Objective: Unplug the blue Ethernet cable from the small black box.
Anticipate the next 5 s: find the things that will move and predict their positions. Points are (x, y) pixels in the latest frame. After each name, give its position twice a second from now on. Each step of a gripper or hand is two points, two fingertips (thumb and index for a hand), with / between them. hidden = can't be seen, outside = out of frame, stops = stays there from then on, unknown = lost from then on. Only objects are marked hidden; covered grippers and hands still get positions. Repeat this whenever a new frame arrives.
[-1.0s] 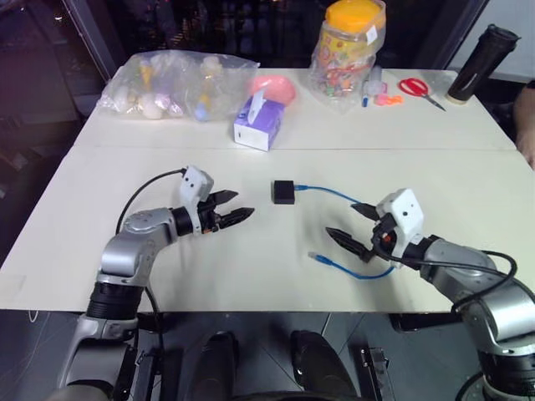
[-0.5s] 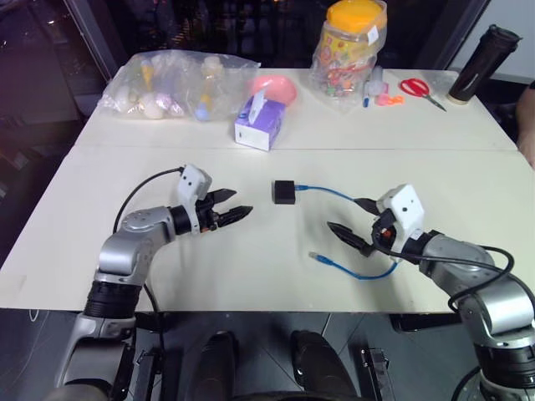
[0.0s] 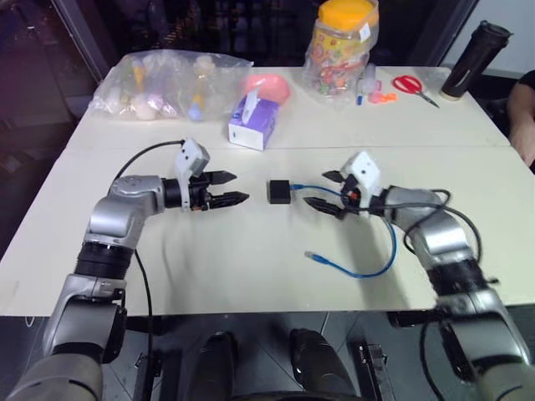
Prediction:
small black box: (283, 192) (282, 174) (281, 150) (280, 127) (278, 138) (279, 142) (281, 130) (287, 130) (290, 130) (292, 132) (293, 135)
blue Ethernet cable: (354, 233) (353, 222) (351, 207) (349, 193) (351, 197) (347, 199) (350, 189) (365, 185) (368, 186) stops
left gripper: (237, 176)/(249, 195) (248, 166)/(259, 181) (261, 152)/(269, 162) (274, 139)/(280, 144) (282, 130)/(287, 135) (280, 133)/(285, 136) (284, 121)/(288, 121) (289, 119)/(293, 118) (292, 118)/(296, 118) (293, 122)/(297, 121) (294, 124)/(298, 124)
right gripper: (322, 174)/(303, 198) (311, 157)/(298, 175) (308, 136)/(300, 149) (305, 116)/(303, 123) (303, 127)/(302, 134) (304, 131)/(299, 149) (329, 123)/(298, 131) (315, 125)/(303, 122) (311, 121)/(303, 118) (309, 119)/(302, 118) (305, 117)/(299, 115)
human hand: (515, 148)/(527, 165) (510, 144)/(523, 163) (506, 142)/(519, 160) (502, 140)/(515, 158) (505, 140)/(519, 159) (504, 140)/(518, 159) (505, 142)/(520, 161) (508, 144)/(523, 162) (509, 145)/(524, 163) stops

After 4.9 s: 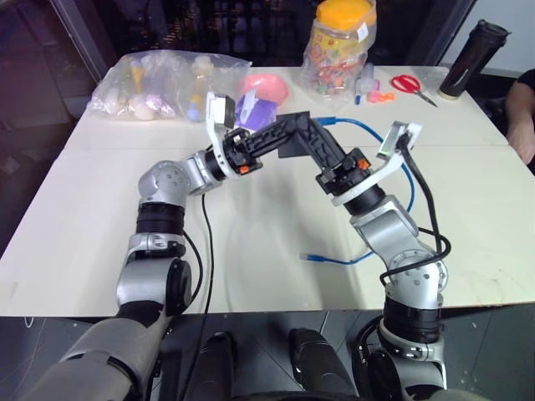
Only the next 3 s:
small black box: (293, 134) (292, 135) (291, 134) (276, 134) (288, 157) (290, 171) (283, 184)
blue Ethernet cable: (369, 190) (368, 190) (378, 195) (386, 194) (390, 223) (388, 236) (387, 237)
left gripper: (294, 124)/(298, 124) (293, 124)/(297, 124) (293, 123)/(298, 122) (278, 124)/(283, 123) (290, 147)/(296, 153) (292, 161)/(299, 169) (287, 168)/(305, 185)
right gripper: (304, 118)/(298, 116) (307, 114)/(303, 111) (313, 114)/(309, 112) (344, 113)/(339, 110) (359, 152)/(354, 151) (367, 174)/(342, 172) (361, 179)/(332, 177)

